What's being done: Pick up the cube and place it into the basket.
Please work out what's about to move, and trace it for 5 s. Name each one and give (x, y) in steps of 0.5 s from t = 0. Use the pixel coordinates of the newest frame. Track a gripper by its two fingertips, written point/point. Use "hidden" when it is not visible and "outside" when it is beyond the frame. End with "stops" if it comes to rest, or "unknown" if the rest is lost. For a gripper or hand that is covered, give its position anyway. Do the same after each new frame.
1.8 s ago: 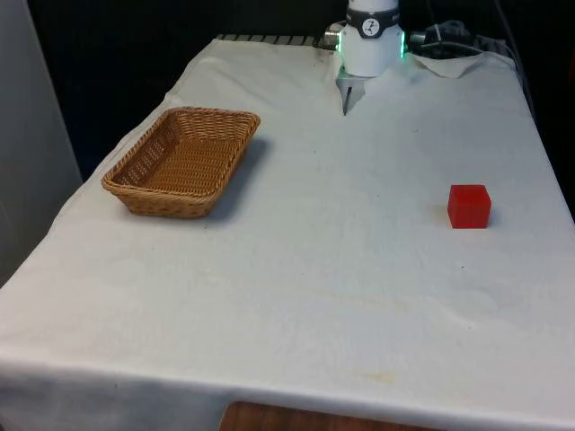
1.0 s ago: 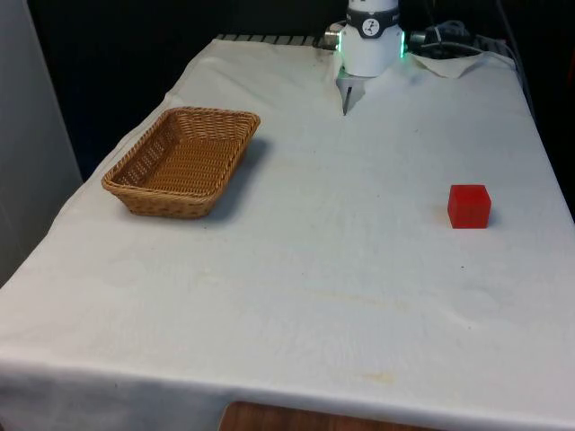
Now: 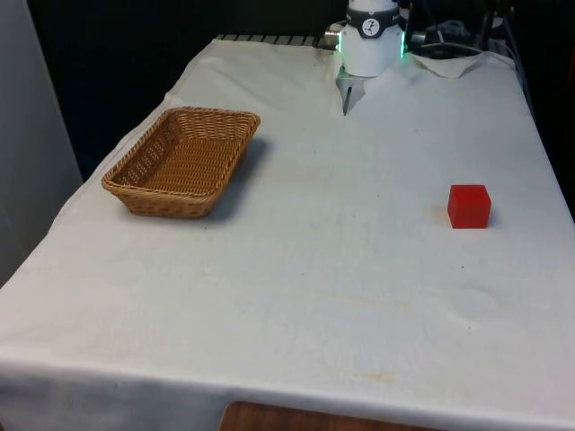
black two-finger gripper: (406, 45)/(478, 51) (417, 69)/(488, 77) (428, 94)/(498, 103) (439, 119)/(509, 129) (442, 140)/(510, 146) (445, 161)/(511, 163) (447, 181)/(512, 180) (441, 191)/(505, 190) (435, 201)/(499, 200) (440, 209)/(488, 208) (445, 202)/(485, 202)

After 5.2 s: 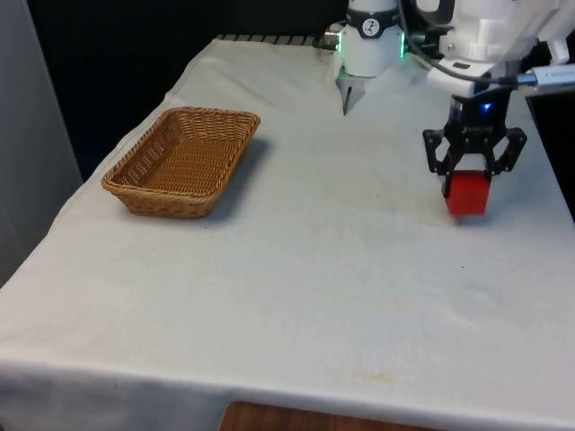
red cube: (467, 192) (457, 166) (437, 147) (402, 137) (368, 129) (335, 116) (306, 101) (270, 100) (238, 106) (209, 115) (192, 128)
black two-finger gripper: (446, 197)/(486, 196) (435, 170)/(477, 170) (414, 151)/(456, 151) (379, 140)/(421, 142) (346, 131)/(387, 135) (313, 117)/(354, 123) (284, 102)/(324, 109) (250, 101)/(288, 108) (220, 106)/(256, 114) (192, 116)/(227, 124) (176, 128)/(210, 135)

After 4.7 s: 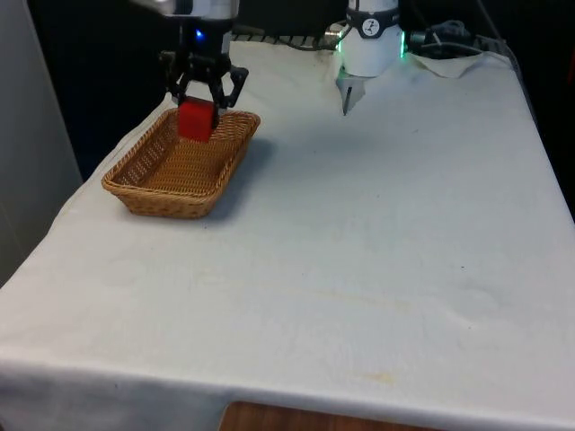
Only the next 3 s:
red cube: (197, 119) (189, 134) (181, 149) (178, 158) stops
black two-finger gripper: (181, 119)/(215, 127) (173, 133)/(207, 141) (166, 146)/(199, 154) (159, 153)/(199, 160) (154, 155)/(204, 160) (149, 141)/(202, 145) (143, 119)/(197, 122)

